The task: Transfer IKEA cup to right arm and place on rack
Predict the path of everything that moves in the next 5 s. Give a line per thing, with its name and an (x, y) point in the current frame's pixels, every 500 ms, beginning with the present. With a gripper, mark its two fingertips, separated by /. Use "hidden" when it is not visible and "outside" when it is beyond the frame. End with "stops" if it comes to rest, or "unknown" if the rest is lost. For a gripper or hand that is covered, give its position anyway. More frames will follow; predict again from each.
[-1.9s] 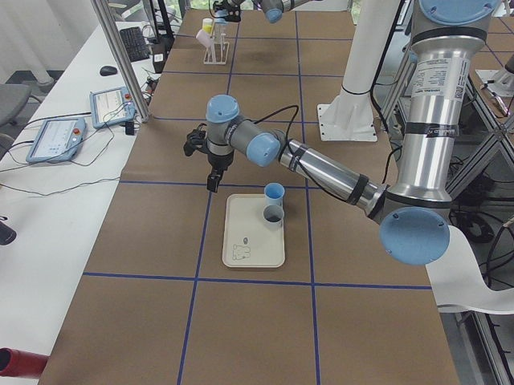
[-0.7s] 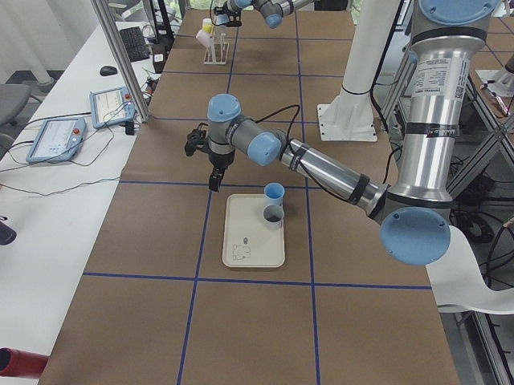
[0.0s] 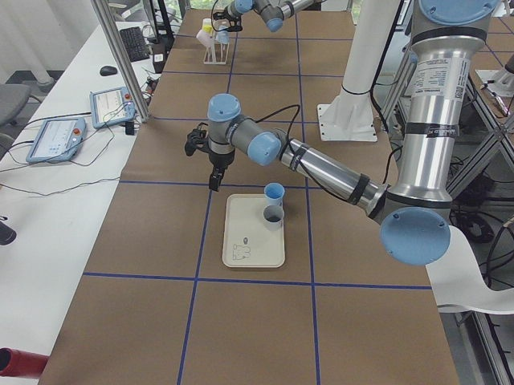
robot's left gripper: (216, 190)/(224, 170) (216, 190)/(224, 170) (215, 188)/(224, 168) (216, 183)/(225, 163) (224, 207)/(233, 187) (244, 227)/(253, 206) (261, 232)/(268, 212) (265, 239)/(272, 218) (268, 233)/(272, 220) (271, 218)/(271, 218) (256, 208)/(256, 207)
robot's right gripper: (230, 19)/(218, 20) (226, 20)/(213, 20) (230, 30)/(216, 24) (235, 44)/(222, 33) (240, 58)/(229, 50) (247, 66)/(235, 57) (248, 67)/(236, 59) (248, 68)/(236, 59) (248, 68)/(236, 59) (249, 69)/(237, 60) (250, 72)/(237, 63)

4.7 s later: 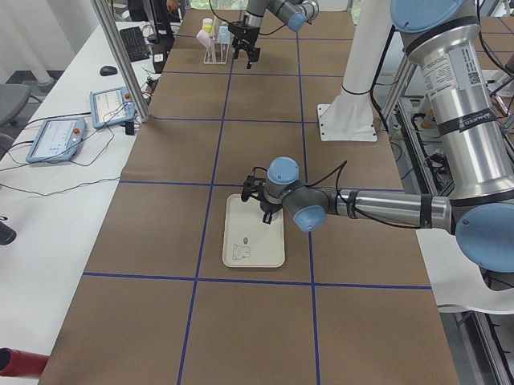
robot's left gripper: (268, 216)/(268, 215) (245, 190)/(245, 190) (233, 121)/(232, 121) (243, 78)/(243, 77) (251, 71)/(251, 71) (251, 71)/(251, 71) (249, 74)/(249, 73) stops
robot's right gripper: (249, 70)/(237, 61) (249, 74)/(236, 65) (250, 82)/(237, 73) (252, 89)/(237, 81) (254, 89)/(238, 81) (259, 85)/(242, 77) (260, 83)/(243, 75) stops

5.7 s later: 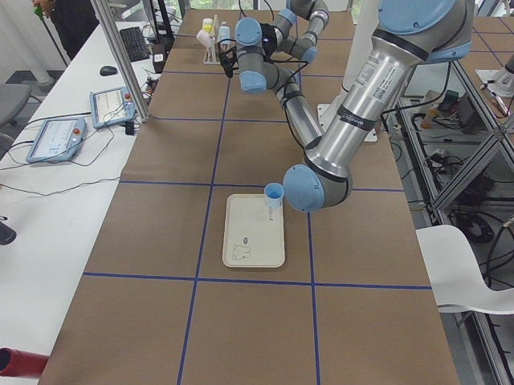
grey cup: hidden hidden hidden (230, 39) (231, 25) (227, 15) (224, 14) (222, 21) (221, 27) (222, 31) (223, 36)
robot's left gripper: (250, 75)/(250, 74) (250, 82)/(246, 67) (241, 115)/(239, 93) (233, 147)/(236, 125) stops
robot's right gripper: (253, 79)/(241, 73) (251, 80)/(240, 73) (241, 68)/(231, 60) (238, 46)/(228, 37) (237, 25)/(227, 19) (232, 11)/(222, 9) (226, 8)/(217, 8) (224, 13)/(214, 14) (225, 19)/(216, 20) (226, 23)/(217, 24) (229, 25)/(215, 27)

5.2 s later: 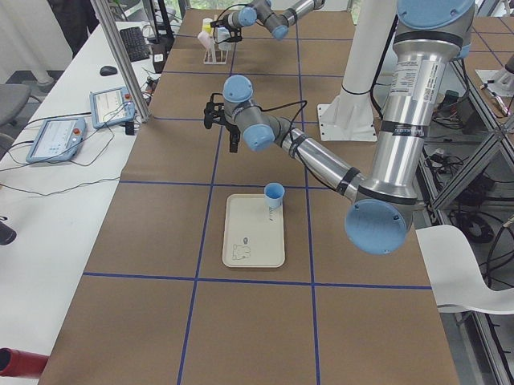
blue cup: (274, 195) (274, 195) (274, 195) (274, 195) (274, 195) (274, 195) (273, 194) (269, 187) (263, 170) (248, 127) (239, 97)
robot's left gripper: (234, 150)/(237, 129) (233, 162)/(237, 141) (234, 189)/(239, 169) (246, 200)/(251, 181) (261, 207)/(267, 188) (269, 208)/(274, 189) (271, 203)/(273, 195) (273, 196)/(273, 195) (261, 184)/(261, 183) (247, 140)/(247, 140) (244, 89)/(243, 89)
robot's right gripper: (227, 25)/(213, 27) (226, 31)/(212, 28) (234, 45)/(220, 37) (235, 54)/(223, 43) (247, 65)/(235, 57) (250, 66)/(238, 59) (250, 67)/(238, 60) (251, 68)/(239, 61) (251, 70)/(239, 63) (247, 75)/(233, 67) (251, 76)/(236, 68)

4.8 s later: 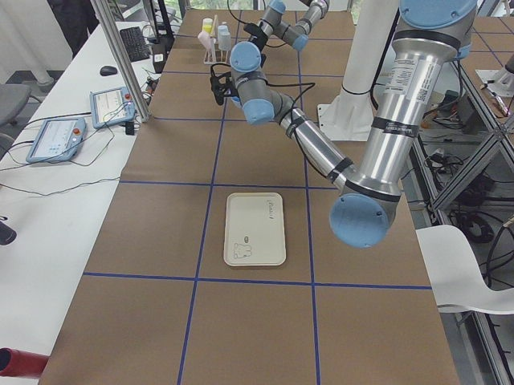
blue cup: (239, 97) hidden hidden hidden hidden hidden hidden hidden hidden hidden (227, 31)
robot's left gripper: (243, 103)/(243, 103) (247, 74)/(247, 73) (250, 67)/(250, 66) (251, 66)/(251, 65) (253, 67)/(253, 66) (252, 67)/(252, 66) (252, 66)/(252, 65) (251, 69)/(249, 60) (249, 82)/(245, 60) (239, 105)/(238, 85) (228, 138)/(232, 120)
robot's right gripper: (250, 75)/(235, 67) (254, 75)/(238, 66) (259, 74)/(242, 65) (260, 74)/(243, 64) (260, 73)/(243, 63) (261, 73)/(243, 63) (259, 72)/(243, 63) (256, 73)/(244, 65) (249, 73)/(237, 66) (238, 61)/(228, 52) (235, 36)/(224, 28)

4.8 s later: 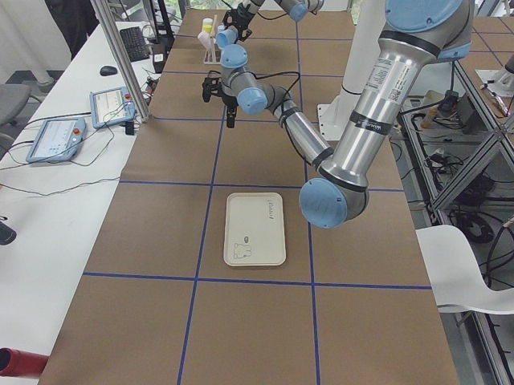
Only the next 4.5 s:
blue cup: (226, 37) (227, 19) (228, 8) (227, 9) (226, 12) (225, 16) (225, 19) (225, 21) stops
robot's left gripper: (231, 127)/(233, 108) (225, 158)/(232, 141) (224, 167)/(233, 151) stops
robot's right gripper: (235, 45)/(225, 36) (235, 20)/(224, 14) outside (231, 0)/(221, 1) (229, 4)/(220, 6) (228, 5)/(219, 8) (228, 7)/(219, 10) (228, 9)/(220, 12) stops

